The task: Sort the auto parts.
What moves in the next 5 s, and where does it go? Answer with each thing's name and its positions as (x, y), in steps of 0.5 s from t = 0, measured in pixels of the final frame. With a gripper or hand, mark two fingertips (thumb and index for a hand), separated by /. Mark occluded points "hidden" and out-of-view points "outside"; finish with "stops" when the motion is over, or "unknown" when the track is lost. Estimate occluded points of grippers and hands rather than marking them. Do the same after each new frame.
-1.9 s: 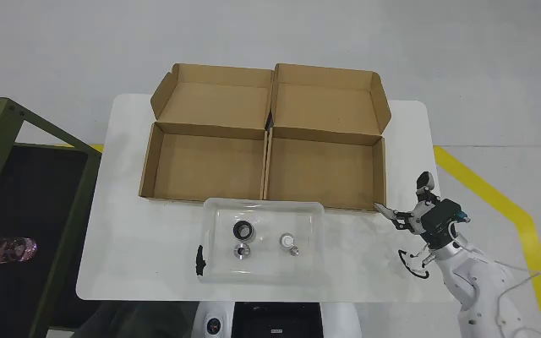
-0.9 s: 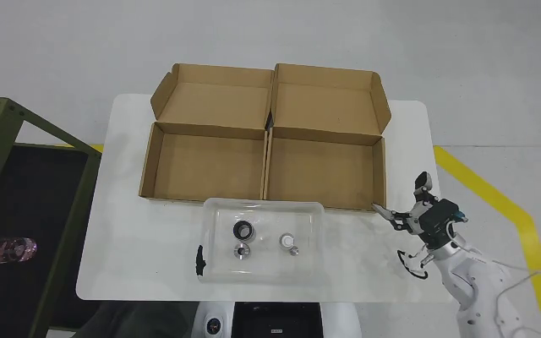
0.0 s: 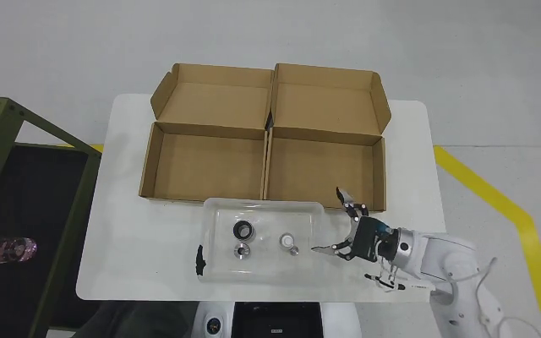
small white bottle: (287, 242) (287, 242) (287, 242) (287, 242) (285, 242) (278, 242) (272, 239) (276, 220) (284, 188) (288, 170) (293, 152)
robot's right gripper: (312, 253)/(331, 191) (288, 273)/(297, 209) (280, 277)/(284, 215) (277, 274)/(281, 215) (275, 254)/(278, 227) (270, 251)/(271, 235) (264, 249)/(265, 231) (268, 231)/(270, 211) (276, 197)/(280, 178) (285, 160)/(292, 146) (285, 154)/(292, 142)

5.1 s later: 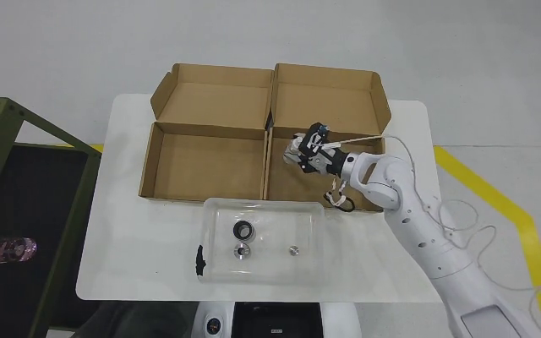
small silver metal nut: (293, 251) (293, 251) (293, 251) (293, 251) (293, 251) hidden hidden (293, 251) (293, 251) (290, 250) (275, 242)
robot's right gripper: (285, 153)/(292, 142) (284, 154)/(291, 143) (279, 171)/(302, 128) (284, 199)/(307, 144) (282, 238)/(295, 177) (283, 270)/(285, 208) (287, 275)/(286, 217) (291, 274)/(289, 217) (292, 270)/(289, 227) (288, 255)/(288, 248) (270, 249)/(269, 241)

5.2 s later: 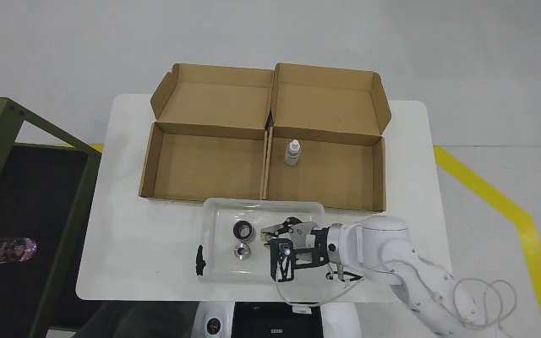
small silver metal nut: (266, 237) (281, 212) (296, 187) (308, 166) hidden hidden hidden hidden (313, 156) stops
robot's right gripper: (265, 241)/(264, 234) (274, 218)/(275, 210) (293, 189)/(295, 181) (304, 168)/(306, 162) (313, 157)/(315, 152) (311, 158)/(313, 153) (307, 162)/(311, 153) (304, 162)/(314, 142) (298, 182)/(307, 156) (271, 227)/(274, 196) (252, 245)/(252, 214)

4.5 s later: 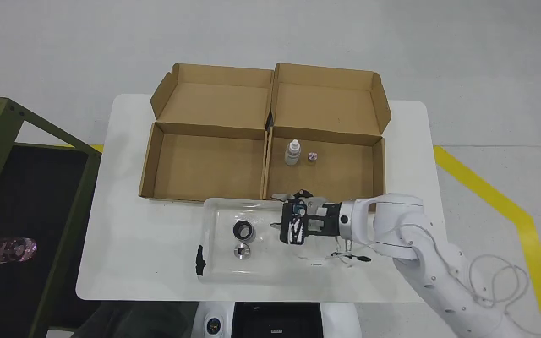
black cylindrical bushing: (243, 231) (243, 231) (243, 231) (243, 231) (243, 231) (243, 231) (242, 231) (240, 231) (234, 226) (229, 220) (224, 199)
robot's right gripper: (271, 227)/(274, 196) (252, 245)/(252, 214) (244, 247)/(243, 217) (242, 245)/(242, 215) (243, 244)/(242, 214) (240, 243)/(240, 214) (239, 243)/(238, 216) (235, 246)/(234, 221) (231, 247)/(230, 221) (228, 239)/(227, 211) (221, 218)/(223, 188)

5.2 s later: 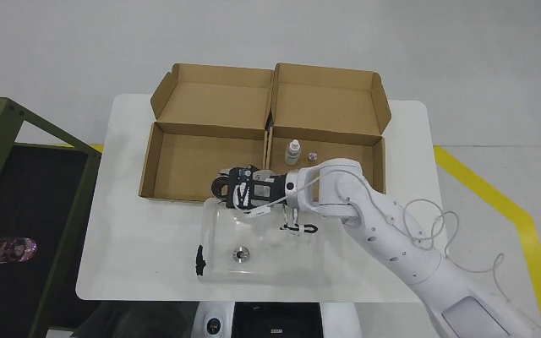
black cylindrical bushing: (222, 187) (224, 164) (228, 153) hidden hidden hidden (241, 153) stops
human hand: outside outside (56, 330)/(49, 328) (67, 326)/(61, 323) (73, 325)/(66, 323) (70, 327)/(63, 325) outside outside outside outside outside
robot's right gripper: (220, 204)/(223, 176) (220, 179)/(225, 152) (223, 164)/(230, 141) (228, 159)/(237, 138) (233, 162)/(241, 142) (231, 166)/(243, 137) (218, 168)/(231, 130) (222, 210)/(229, 164) (232, 250)/(232, 199) (237, 266)/(235, 219) (239, 269)/(236, 230)

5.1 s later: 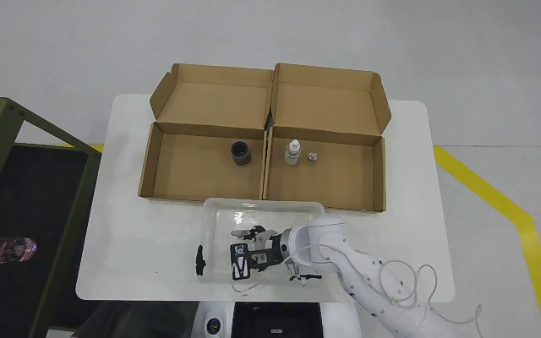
silver metal flange: hidden (241, 254) (238, 253) (235, 242) (232, 231) (228, 216) (224, 188) (225, 175) hidden hidden hidden
robot's right gripper: (239, 269)/(236, 231) (237, 265)/(235, 238) (233, 262)/(231, 246) (226, 256)/(224, 239) (227, 249)/(226, 230) (223, 227)/(223, 208) (217, 198)/(219, 180) (219, 182)/(222, 166) (224, 181)/(227, 167) (227, 184)/(229, 169) (229, 186)/(231, 171)

